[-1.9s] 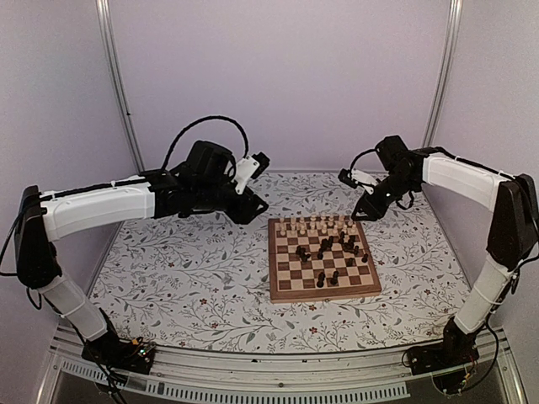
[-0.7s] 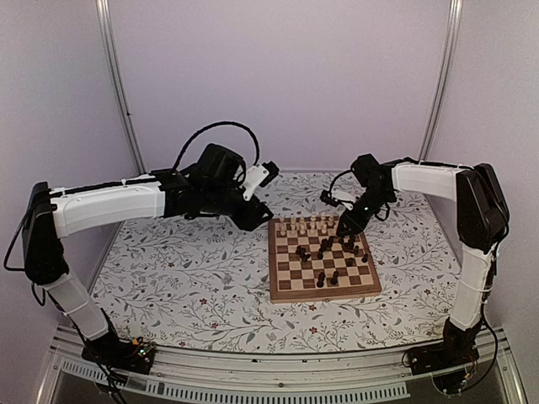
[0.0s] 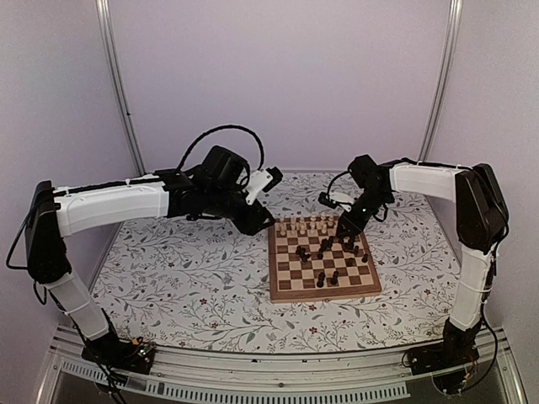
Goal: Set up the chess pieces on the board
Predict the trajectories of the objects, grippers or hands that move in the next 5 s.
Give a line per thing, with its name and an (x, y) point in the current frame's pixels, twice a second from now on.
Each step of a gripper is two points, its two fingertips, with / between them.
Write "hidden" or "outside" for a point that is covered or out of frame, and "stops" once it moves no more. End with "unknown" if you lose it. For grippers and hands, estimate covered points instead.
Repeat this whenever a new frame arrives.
dark bishop: (342, 237) (342, 237) (342, 236) (343, 233) (344, 251) (343, 277) stops
robot's right gripper: (337, 237)/(340, 232) (338, 237)/(341, 234) (338, 240)/(341, 236) (340, 231)/(342, 229) (343, 267)/(343, 264) (342, 277)/(343, 274) (341, 277)/(342, 273) (342, 281)/(343, 273) (349, 246)/(353, 235) (353, 244)/(359, 235) (351, 241)/(355, 236)

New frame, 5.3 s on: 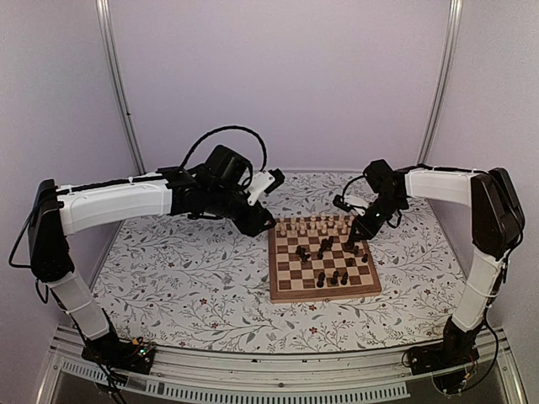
dark bishop: (351, 241) (342, 240) (324, 258) (308, 283) stops
robot's left gripper: (262, 212)/(275, 226) (262, 212)/(275, 226) (254, 206)/(268, 219) (246, 200)/(261, 212) (246, 200)/(261, 212) (246, 200)/(262, 211) (264, 215)/(275, 226) (302, 225)/(309, 235) (304, 247)/(310, 256) stops
robot's right gripper: (352, 239)/(354, 236) (355, 227)/(356, 225) (315, 263)/(315, 259) (308, 283)/(308, 279) (307, 281)/(307, 277) (306, 283)/(307, 272) (334, 221)/(338, 208) (364, 235)/(369, 223) stops

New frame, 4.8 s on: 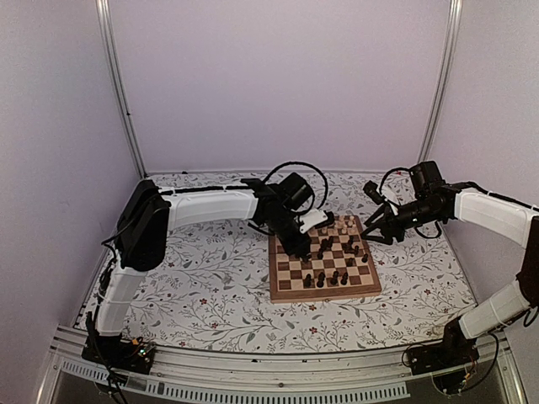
dark rook: (303, 255) (299, 250) (292, 262) (286, 279) stops
dark pawn: (307, 256) (327, 254) (338, 249) (339, 245) stops
robot's left gripper: (305, 250)/(307, 253) (309, 240)/(311, 243) (293, 262)/(294, 266) (290, 273)/(292, 276) (286, 278)/(290, 284) (307, 241)/(314, 251) (317, 248)/(323, 256) (317, 246)/(321, 251) (319, 246)/(323, 251) (318, 244)/(323, 250) (317, 242)/(324, 250)

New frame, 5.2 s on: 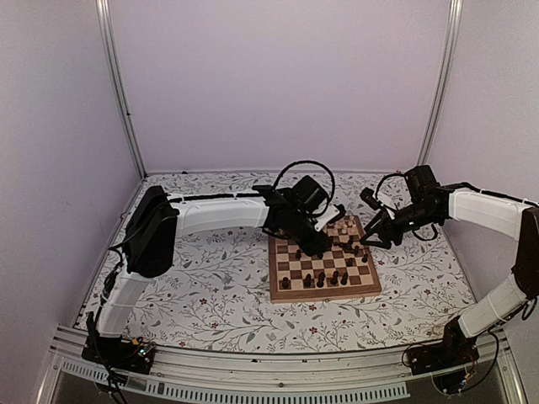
dark rook: (320, 253) (320, 253) (321, 251) (339, 248) (365, 266) (365, 276) stops
robot's left gripper: (317, 243)/(324, 250) (317, 244)/(323, 251) (320, 246)/(322, 249) (340, 243)/(342, 246) (367, 265)/(369, 268) (369, 270)/(371, 273) (368, 273)/(371, 278) (366, 267)/(372, 277) (337, 216)/(346, 224) (321, 228)/(332, 238) (320, 239)/(326, 245)
robot's right gripper: (361, 242)/(366, 230) (361, 242)/(366, 231) (361, 242)/(366, 231) (374, 233)/(382, 223) (384, 229)/(395, 220) (384, 231)/(395, 222) stops

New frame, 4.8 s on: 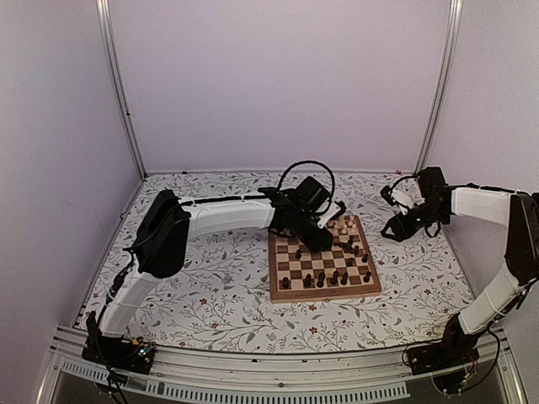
dark knight: (324, 245) (316, 245) (308, 251) (302, 265) (298, 274) (297, 279) stops
robot's left gripper: (319, 237)/(327, 246) (323, 242)/(325, 244) (309, 240)/(311, 242) (299, 264)/(301, 267) (297, 274)/(299, 277) (297, 277)/(299, 281) (297, 272)/(303, 280) (323, 240)/(332, 251) (320, 230)/(332, 239) (322, 239)/(332, 245) (327, 237)/(332, 240)

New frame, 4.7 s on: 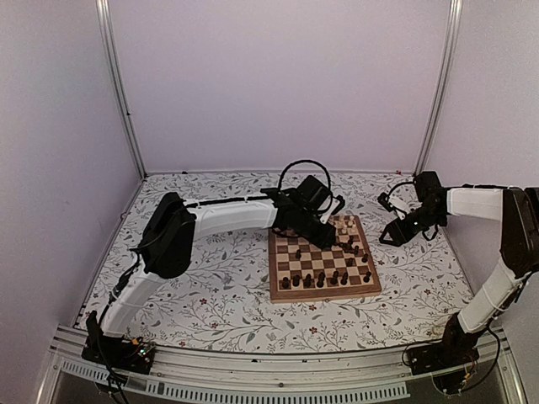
dark knight: (330, 242) (329, 242) (340, 242) (360, 268) (356, 273) stops
robot's left gripper: (325, 237)/(333, 242) (329, 237)/(331, 238) (345, 236)/(347, 237) (365, 267)/(366, 269) (360, 270)/(361, 272) (357, 272)/(359, 276) (357, 269)/(360, 277) (340, 195)/(352, 213) (270, 229)/(282, 241) (273, 219)/(285, 230) (273, 219)/(285, 230)
robot's right gripper: (381, 240)/(391, 233) (381, 242)/(391, 234) (381, 241)/(391, 233) (381, 241)/(391, 233) (381, 241)/(392, 233) (381, 241)/(392, 234) (381, 242)/(392, 235) (379, 228)/(388, 220) (365, 246)/(370, 238) (364, 259)/(367, 252) (366, 259)/(368, 256)

